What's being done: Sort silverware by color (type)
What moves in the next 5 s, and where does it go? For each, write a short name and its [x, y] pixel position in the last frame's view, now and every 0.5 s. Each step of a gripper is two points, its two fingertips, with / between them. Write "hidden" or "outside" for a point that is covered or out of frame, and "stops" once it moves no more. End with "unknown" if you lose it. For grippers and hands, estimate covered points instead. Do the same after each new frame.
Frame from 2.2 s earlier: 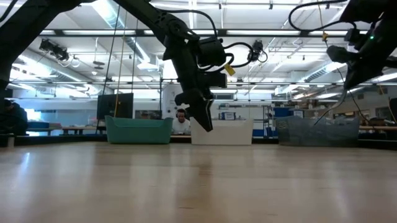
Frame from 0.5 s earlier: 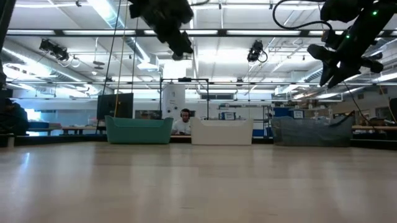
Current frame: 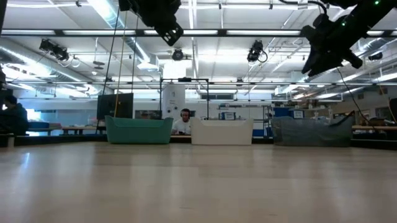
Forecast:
robot's left gripper: [175, 28]/[171, 22] [163, 7]/[160, 3] outside outside outside outside outside [30, 26]/[28, 25] [27, 47]/[26, 47] [29, 54]/[27, 53] [77, 69]/[76, 68]
robot's right gripper: [303, 73]/[309, 76] [286, 48]/[290, 52] [279, 41]/[282, 46] [284, 28]/[285, 36] [295, 22]/[293, 32] [295, 16]/[293, 25] [308, 0]/[304, 10] [315, 28]/[311, 35] [315, 52]/[311, 58] [319, 51]/[313, 56] [316, 53]/[311, 57]

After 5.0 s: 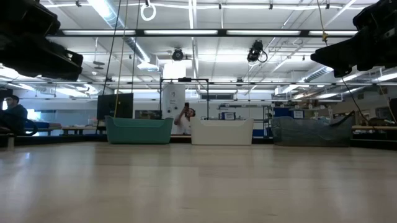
robot's left gripper: [77, 69]/[76, 68] [79, 70]/[78, 70] [88, 71]/[88, 70] [102, 54]/[102, 54] [100, 46]/[100, 46] stops
robot's right gripper: [316, 53]/[311, 57] [316, 52]/[311, 57] [314, 55]/[310, 59] [305, 63]/[303, 66] stops

